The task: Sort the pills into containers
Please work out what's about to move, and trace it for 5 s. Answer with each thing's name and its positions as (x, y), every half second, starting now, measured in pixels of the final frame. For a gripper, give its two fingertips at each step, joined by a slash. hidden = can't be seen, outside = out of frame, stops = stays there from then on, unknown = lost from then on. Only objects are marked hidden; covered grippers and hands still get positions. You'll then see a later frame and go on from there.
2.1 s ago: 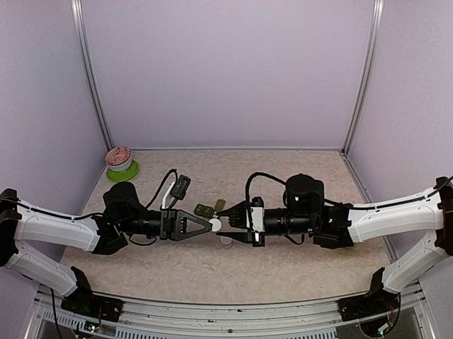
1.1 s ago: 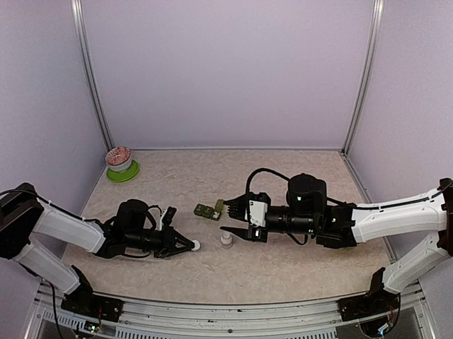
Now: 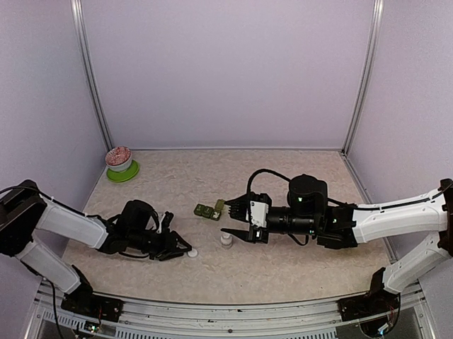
small white pill bottle: (226, 240) (226, 240) hidden hidden hidden (233, 241) (239, 215) (240, 208) (243, 209) stops
robot's left gripper: (183, 252)/(191, 248) (188, 243)/(200, 244) (211, 222)/(234, 233) (218, 234)/(235, 246) (222, 239)/(230, 246) (227, 240)/(233, 245) (238, 211)/(243, 217) (238, 205)/(241, 214) (245, 207)/(247, 219) stops
robot's right gripper: (222, 229)/(226, 204) (231, 213)/(241, 185) (247, 211)/(263, 187) (261, 198)/(281, 175) (261, 200)/(280, 178) (257, 209)/(274, 184) (253, 229)/(260, 198) (253, 215)/(253, 195) (253, 211)/(242, 204) (250, 213)/(238, 213) (248, 209)/(237, 210)

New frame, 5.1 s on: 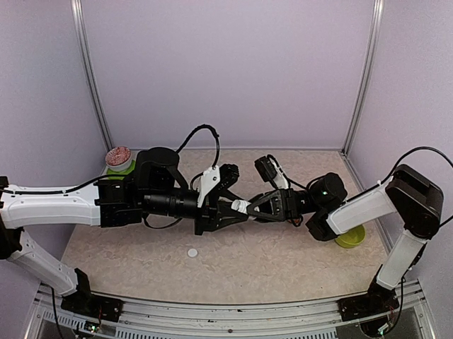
small white pill bottle: (244, 208) (243, 207) (241, 206) (249, 202) (257, 195) (268, 187) (275, 182) (276, 184) (276, 186) (276, 186) (274, 189)
robot's left gripper: (245, 205)/(247, 217) (245, 203)/(247, 217) (226, 192)/(238, 225) (193, 198)/(212, 212) (178, 221)/(199, 227) (182, 242)/(200, 250) (187, 245)/(202, 254) (187, 249)/(198, 256) (188, 249)/(198, 255) (190, 251)/(197, 256) (195, 246)/(202, 250)
robot's right gripper: (247, 209)/(238, 210) (246, 209)/(238, 211) (244, 207)/(237, 208) (242, 206)/(237, 200) (258, 195)/(259, 187) (269, 185)/(272, 175) (272, 188)/(275, 179) (272, 190)/(275, 181) (272, 191)/(275, 181) (272, 191)/(275, 181) (270, 196)/(272, 186)

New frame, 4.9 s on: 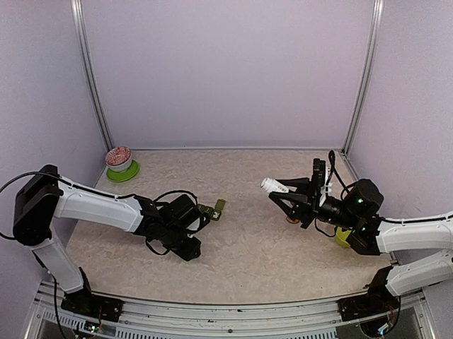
white bottle cap: hidden (224, 220) (237, 201) (244, 186) (249, 187) (251, 187) (250, 184) (250, 185) (250, 186) (248, 181) (247, 182)
small white pill bottle: (275, 187) (272, 195) (270, 194) (268, 194) (265, 194) (263, 191) (261, 189) (260, 190) (260, 192) (260, 187) (257, 187)
robot's left gripper: (192, 250)/(198, 255) (216, 223)/(222, 227) (235, 198)/(238, 201) (243, 183)/(243, 185) (248, 187)/(248, 187) (251, 188)/(251, 189) (250, 184)/(251, 183) (250, 182)/(251, 180) (247, 188)/(251, 187) (244, 179)/(249, 178) (247, 181)/(253, 181)
robot's right gripper: (271, 193)/(274, 183) (268, 202)/(269, 192) (267, 203)/(268, 191) (264, 201)/(265, 189) (261, 201)/(263, 188) (258, 200)/(260, 188) (254, 196)/(259, 184) (253, 193)/(260, 181) (252, 199)/(258, 187) (253, 195)/(259, 183) (249, 194)/(256, 183)

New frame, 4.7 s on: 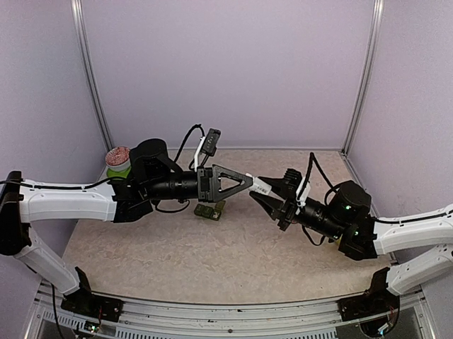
white bottle cap: (249, 180) (244, 184) (237, 189) (244, 180) (239, 185) (230, 189) (237, 186) stops
small white pill bottle: (259, 186) (254, 189) (246, 193) (253, 185) (248, 189) (239, 193) (247, 190) stops
robot's left gripper: (246, 182)/(252, 181) (248, 180)/(254, 180) (249, 179)/(255, 178) (245, 177)/(253, 176) (246, 177)/(253, 176) (246, 176)/(252, 176) (237, 183)/(243, 181) (237, 188)/(241, 186) (237, 188)/(240, 188) stops
robot's right gripper: (251, 193)/(258, 181) (246, 195)/(253, 183) (239, 200)/(245, 188) (245, 191)/(252, 180) (241, 195)/(247, 184) (231, 200)/(236, 188) (242, 196)/(247, 184) (241, 201)/(247, 188) (242, 200)/(247, 187) stops

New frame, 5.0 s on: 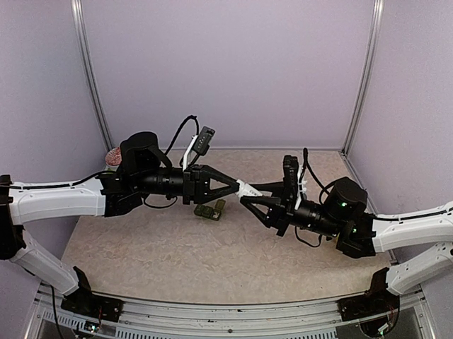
white bottle cap: (239, 186) (239, 187) (223, 182) (198, 183) hidden hidden hidden hidden hidden (159, 178) hidden
small white pill bottle: (249, 191) (249, 192) (231, 188) (203, 188) (185, 189) (182, 183) (172, 182) (163, 183) (161, 184) (161, 184) hidden
robot's left gripper: (238, 185)/(239, 188) (238, 185)/(238, 188) (222, 180)/(225, 181) (191, 180)/(197, 181) (176, 185)/(183, 186) (180, 179)/(187, 180) (172, 175)/(179, 176) (156, 176)/(162, 176) (154, 179)/(164, 180) (148, 172)/(172, 173) (166, 191)/(190, 194)
robot's right gripper: (243, 197)/(247, 189) (241, 200)/(247, 186) (237, 206)/(254, 181) (240, 204)/(260, 180) (240, 204)/(260, 180) (241, 204)/(262, 180) (245, 206)/(266, 182) (243, 208)/(264, 184) (243, 210)/(264, 186) (234, 217)/(253, 192) (221, 200)/(238, 184)

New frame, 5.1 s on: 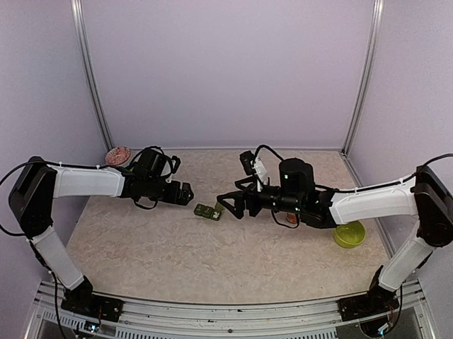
robot's left gripper: (169, 193)/(193, 196) (183, 204)/(202, 206) (184, 210)/(202, 212) (186, 208)/(204, 210) (192, 207)/(207, 209) stops
robot's right gripper: (219, 198)/(236, 185) (215, 202)/(231, 199) (216, 204)/(231, 204) (213, 207)/(227, 207) (210, 203)/(222, 204) (211, 210)/(220, 208) (210, 207)/(217, 205) (206, 212)/(211, 210) (208, 199)/(212, 197) (211, 202)/(218, 201) (210, 211)/(215, 210)

